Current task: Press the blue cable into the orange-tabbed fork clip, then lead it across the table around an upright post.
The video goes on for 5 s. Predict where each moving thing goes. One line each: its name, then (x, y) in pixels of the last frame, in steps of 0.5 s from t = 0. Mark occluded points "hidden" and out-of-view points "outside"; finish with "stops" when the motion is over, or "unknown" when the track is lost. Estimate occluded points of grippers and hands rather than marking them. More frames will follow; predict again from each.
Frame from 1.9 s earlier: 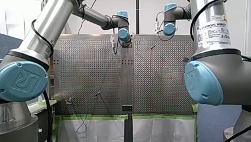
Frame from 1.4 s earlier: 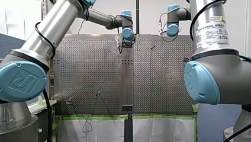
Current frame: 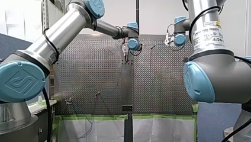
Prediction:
robot's left gripper: (139, 47) (140, 50) (140, 50) (139, 50) (140, 50) stops

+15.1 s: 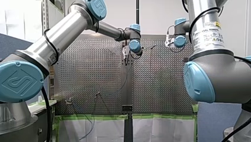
robot's right gripper: (179, 44) (179, 44) (179, 44) (180, 45) (180, 47) (180, 49) stops

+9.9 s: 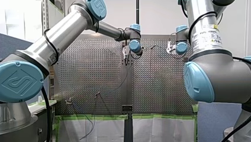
blue cable: (109, 92) (109, 90) (110, 90) (110, 90) (109, 91) (109, 92) (110, 93) (111, 87) (115, 80) (119, 78) (123, 76)
robot's left gripper: (140, 52) (140, 52) (143, 55) (145, 57) (139, 51) (137, 47) (138, 61) stops
robot's right gripper: (180, 51) (181, 57) (181, 57) (181, 57) (174, 48) (171, 50) (171, 61) (172, 74) (174, 82) (177, 92) (182, 103)

